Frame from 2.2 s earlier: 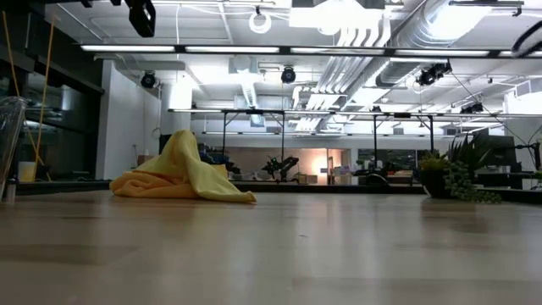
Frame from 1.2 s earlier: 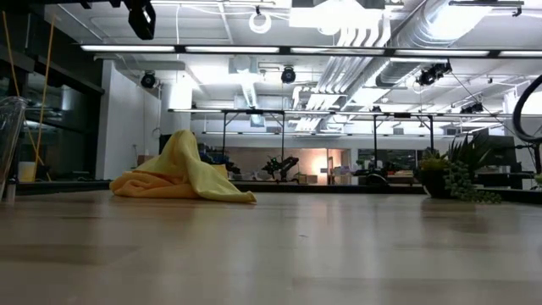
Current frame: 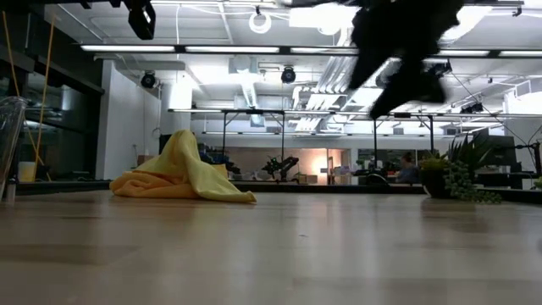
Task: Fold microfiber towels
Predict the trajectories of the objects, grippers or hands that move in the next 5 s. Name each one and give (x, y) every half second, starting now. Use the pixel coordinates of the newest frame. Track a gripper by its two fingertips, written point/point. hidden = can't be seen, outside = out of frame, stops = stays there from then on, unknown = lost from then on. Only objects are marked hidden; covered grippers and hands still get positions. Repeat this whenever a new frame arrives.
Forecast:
yellow microfiber towel: (193, 170) (193, 170) (193, 170) (194, 170) (209, 163) (242, 157) (263, 197) (269, 197) stops
robot's left gripper: outside outside outside outside outside (203, 33)/(203, 33) (225, 109)/(226, 105) (252, 122)/(257, 116) (273, 145)/(282, 139) (284, 175)/(287, 174) (280, 183)/(280, 184)
robot's right gripper: (353, 94)/(371, 119) (256, 172)/(266, 184) (249, 196)/(257, 194) (250, 194)/(253, 194) (286, 133)/(286, 133) (313, 83)/(313, 83) (405, 194)/(405, 194) (417, 177)/(411, 181) (394, 122)/(387, 136) (366, 110)/(367, 123) (363, 111)/(366, 123)

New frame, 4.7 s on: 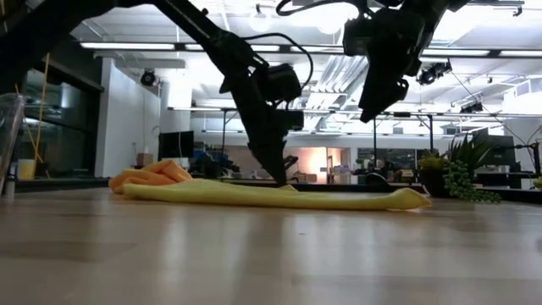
yellow microfiber towel: (269, 197) (269, 197) (269, 197) (269, 197) (269, 197) (269, 197) (269, 197) (271, 195) (322, 165) (316, 174) (326, 192)
robot's left gripper: (282, 183)/(283, 183) (271, 187)/(271, 187) (256, 170)/(256, 170) (231, 177)/(231, 177) (207, 200)/(207, 200) (201, 203)/(201, 203) (206, 198)/(206, 198) (210, 182)/(210, 182) (232, 82)/(232, 82) (224, 84)/(224, 84) (224, 84)/(224, 84)
robot's right gripper: (364, 111)/(365, 123) (361, 112)/(364, 123) (350, 109)/(356, 120) (340, 109)/(352, 117) (325, 120)/(343, 131) (288, 172)/(306, 178) (281, 189)/(295, 192) (289, 175)/(289, 175) (313, 107)/(313, 107) (299, 132)/(299, 132) (292, 183)/(292, 183)

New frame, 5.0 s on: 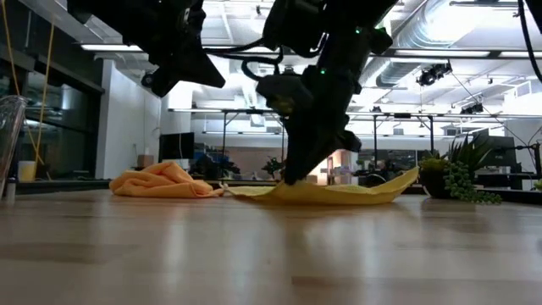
yellow microfiber towel: (326, 192) (326, 195) (326, 195) (326, 195) (329, 194) (334, 192) (344, 190) (365, 191) (362, 195) stops
robot's left gripper: (224, 84)/(224, 84) (220, 89)/(220, 89) (214, 96)/(214, 96) (228, 76)/(228, 76) (228, 72)/(228, 72) (228, 73)/(228, 73) (211, 79)/(211, 79) (209, 75)/(209, 75) stops
robot's right gripper: (292, 183)/(292, 183) (291, 167)/(300, 174) (330, 140)/(336, 143) (319, 172)/(320, 172) (325, 197)/(325, 197) (341, 199)/(341, 199) (344, 168)/(344, 168) (365, 174)/(365, 174) (369, 189)/(371, 188) (348, 173)/(360, 174) (373, 199)/(374, 198)

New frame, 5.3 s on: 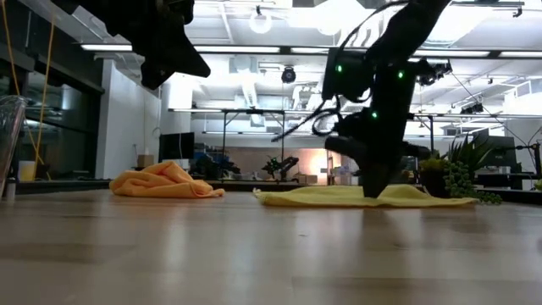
yellow microfiber towel: (364, 197) (346, 202) (346, 202) (341, 201) (335, 199) (331, 199) (335, 200) stops
robot's left gripper: (209, 74)/(209, 74) (209, 74)/(209, 74) (243, 80)/(243, 80) (267, 162)/(267, 162) (255, 207)/(255, 207) stops
robot's right gripper: (371, 205)/(372, 205) (356, 181)/(356, 181) (418, 180)/(418, 180) (427, 204)/(427, 204) (366, 180)/(366, 180) (338, 189)/(338, 189) (377, 203)/(377, 203) (355, 162)/(355, 162) (311, 174)/(313, 176) (292, 194)/(295, 191) (300, 195)/(301, 193)

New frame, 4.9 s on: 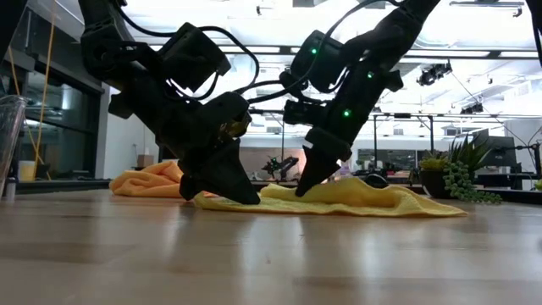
robot's right gripper: (300, 195)/(301, 193) (301, 181)/(302, 180) (313, 171)/(314, 171) (341, 179)/(341, 177) (366, 182)/(366, 180) (353, 184)/(354, 184) (350, 184)/(351, 184) (349, 192)/(350, 192) (351, 196)/(351, 196) (359, 198)/(359, 198) (380, 189)/(380, 189)

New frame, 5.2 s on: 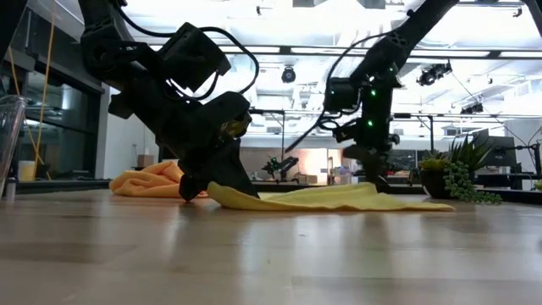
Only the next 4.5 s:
yellow microfiber towel: (326, 198) (325, 196) (325, 197) (325, 197) (325, 197) (326, 198) (344, 201) (356, 202) stops
robot's left gripper: (257, 205)/(257, 205) (257, 205)/(257, 205) (257, 205)/(257, 205) (261, 200)/(261, 200) (279, 160)/(279, 160) (268, 165)/(268, 165) (261, 182)/(261, 182) (254, 179)/(254, 179) (242, 116)/(242, 116) (232, 159)/(226, 162)
robot's right gripper: (372, 183)/(372, 183) (361, 168)/(362, 168) (363, 169)/(370, 169) (372, 159)/(376, 164) (381, 171)/(385, 175) (399, 202)/(400, 202) (439, 210)/(439, 210) (436, 198)/(436, 198) (442, 145)/(443, 149) (485, 157)/(473, 163)

